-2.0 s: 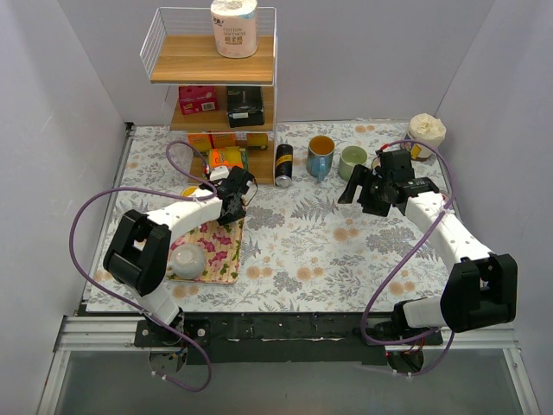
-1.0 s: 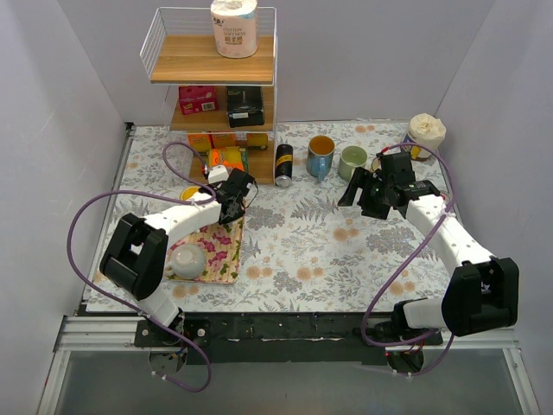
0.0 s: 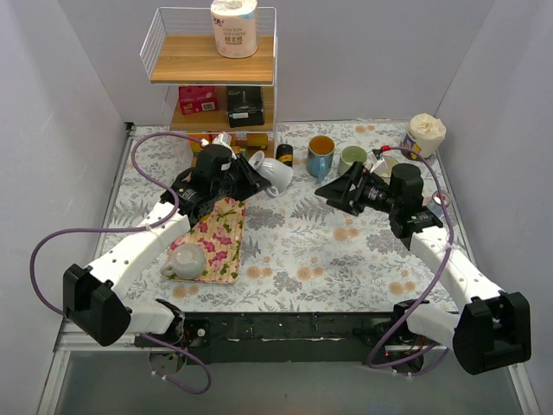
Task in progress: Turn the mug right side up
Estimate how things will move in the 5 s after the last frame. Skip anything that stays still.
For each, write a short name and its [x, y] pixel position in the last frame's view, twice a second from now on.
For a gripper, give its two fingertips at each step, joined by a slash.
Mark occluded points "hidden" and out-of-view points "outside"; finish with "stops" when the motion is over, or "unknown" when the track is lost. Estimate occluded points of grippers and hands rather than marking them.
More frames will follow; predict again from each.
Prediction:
pale blue-grey footed mug: [274, 174] [301, 133] [309, 115] [309, 116] [308, 121] [334, 138] [323, 183] hidden hidden hidden hidden
robot's left gripper: [266, 185]/[270, 182] [294, 148]/[295, 145] [304, 134]/[304, 132] [307, 134]/[308, 132] [308, 154]/[313, 144] [287, 169]/[304, 157] [235, 188]/[263, 174] [218, 197]/[246, 179] [198, 205]/[224, 183] [186, 212]/[208, 188] [166, 232]/[176, 202]
robot's right gripper: [316, 191]/[325, 200] [300, 169]/[306, 173] [307, 141]/[311, 144] [311, 136]/[312, 136] [313, 143]/[313, 143] [335, 158]/[336, 158] [327, 199]/[329, 199] [325, 215]/[326, 215] [317, 204]/[318, 204] [304, 203]/[324, 205] [318, 179]/[341, 184]

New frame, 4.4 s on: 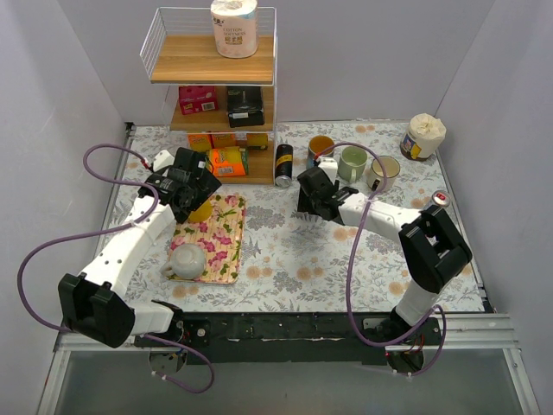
yellow mug with black handle: [195, 204] [195, 204] [195, 204] [196, 204] [197, 204] [200, 206] [204, 205] [207, 204] stops
robot's left gripper: [188, 211]/[211, 187] [171, 226]/[185, 197] [170, 229]/[176, 201] [163, 221]/[178, 194] [168, 207]/[195, 197] [181, 210]/[204, 203] [192, 213]/[212, 206] [191, 216]/[209, 209] [197, 216]/[210, 213] [204, 213]/[207, 213] [203, 214]/[206, 213]
robot's right gripper: [304, 204]/[322, 205] [312, 180]/[335, 184] [333, 183]/[355, 190] [335, 188]/[357, 194] [325, 197]/[344, 202] [324, 198]/[342, 202] [323, 198]/[341, 202] [323, 198]/[341, 203] [323, 199]/[340, 203] [323, 202]/[340, 206] [316, 201]/[340, 207]

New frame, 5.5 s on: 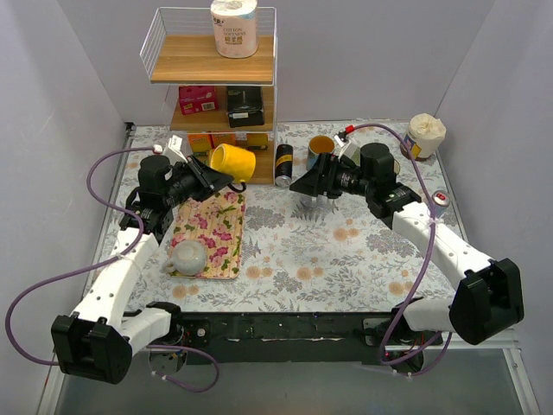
yellow mug with black handle: [233, 163] [257, 146] [264, 139] [263, 140] [277, 147] [311, 171] [353, 200] [350, 202] [347, 198] [343, 195] [343, 195]
robot's left gripper: [231, 179]/[233, 178] [254, 161]/[254, 160] [262, 156]/[262, 155] [263, 163]/[264, 162] [262, 180]/[274, 175] [245, 189]/[264, 182] [236, 193]/[259, 182] [224, 198]/[249, 183] [205, 207]/[230, 185] [184, 224]/[204, 196] [157, 263]/[174, 232]
robot's right gripper: [290, 186]/[305, 188] [263, 176]/[271, 175] [263, 161]/[265, 162] [264, 165]/[264, 166] [271, 170]/[272, 170] [348, 183]/[351, 184] [359, 218]/[362, 219] [349, 220]/[351, 221] [343, 211]/[350, 211] [329, 199]/[352, 202] [335, 184]/[357, 189]

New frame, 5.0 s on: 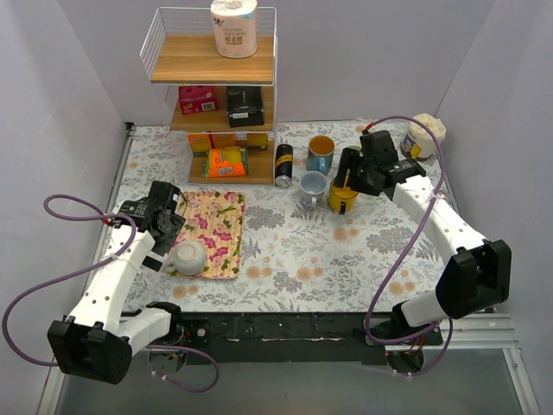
round off-white speckled mug: [188, 258] [191, 258] [194, 257] [197, 255] [203, 247] [223, 211] [249, 198] [275, 202] [284, 196] [291, 195] [294, 212]
robot's left gripper: [157, 263]/[173, 233] [160, 273]/[176, 244] [168, 265]/[179, 240] [175, 253]/[180, 243] [182, 245]/[184, 241] [201, 202]/[202, 197] [237, 166]/[238, 163] [280, 176]/[281, 174] [283, 172]/[284, 171] [290, 165]/[293, 167] [305, 193]/[309, 196]
robot's right gripper: [335, 184]/[357, 189] [339, 184]/[360, 190] [339, 185]/[358, 190] [340, 187]/[358, 192] [341, 186]/[358, 192] [339, 185]/[355, 191] [322, 169]/[337, 174] [304, 161]/[311, 160] [297, 160]/[303, 160] [302, 156]/[317, 164] [306, 173]/[320, 181]

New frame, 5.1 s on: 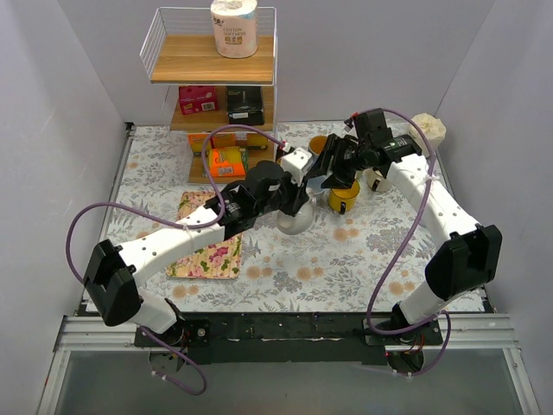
round off-white speckled mug: [295, 214] [293, 215] hidden hidden hidden hidden [299, 210] [296, 204] hidden [351, 193] [396, 201]
robot's left gripper: [304, 194]/[308, 196] [303, 196]/[307, 199] [308, 198]/[312, 202] [313, 201]/[317, 204] [315, 203]/[319, 206] [315, 199]/[319, 203] [315, 199]/[319, 202] [314, 194]/[327, 204] [297, 184]/[329, 203] [271, 170]/[306, 180] [266, 176]/[300, 184]
robot's right gripper: [307, 176]/[320, 185] [302, 191]/[313, 200] [303, 194]/[312, 201] [306, 201]/[315, 208] [308, 202]/[311, 204] [307, 198]/[311, 201] [308, 197]/[311, 200] [307, 190]/[310, 192] [312, 192]/[316, 194] [358, 178]/[362, 180] [406, 191]/[410, 193]

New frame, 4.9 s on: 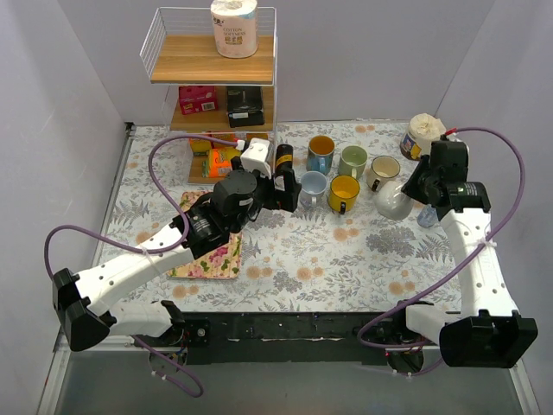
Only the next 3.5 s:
round off-white speckled mug: [395, 200] [402, 210] hidden hidden [389, 208] [389, 208] hidden [389, 208]
robot's left gripper: [266, 175]/[300, 184] [264, 178]/[297, 185] [258, 178]/[290, 182] [258, 187]/[288, 188] [254, 193]/[284, 192] [253, 196]/[282, 195] [246, 192]/[276, 191] [210, 183]/[246, 179]
robot's right gripper: [404, 187]/[409, 189] [411, 199]/[415, 201] [406, 198]/[410, 200] [393, 198]/[396, 200] [382, 206]/[385, 209] [375, 232]/[387, 239] [361, 200]/[389, 214] [390, 163]/[424, 176]

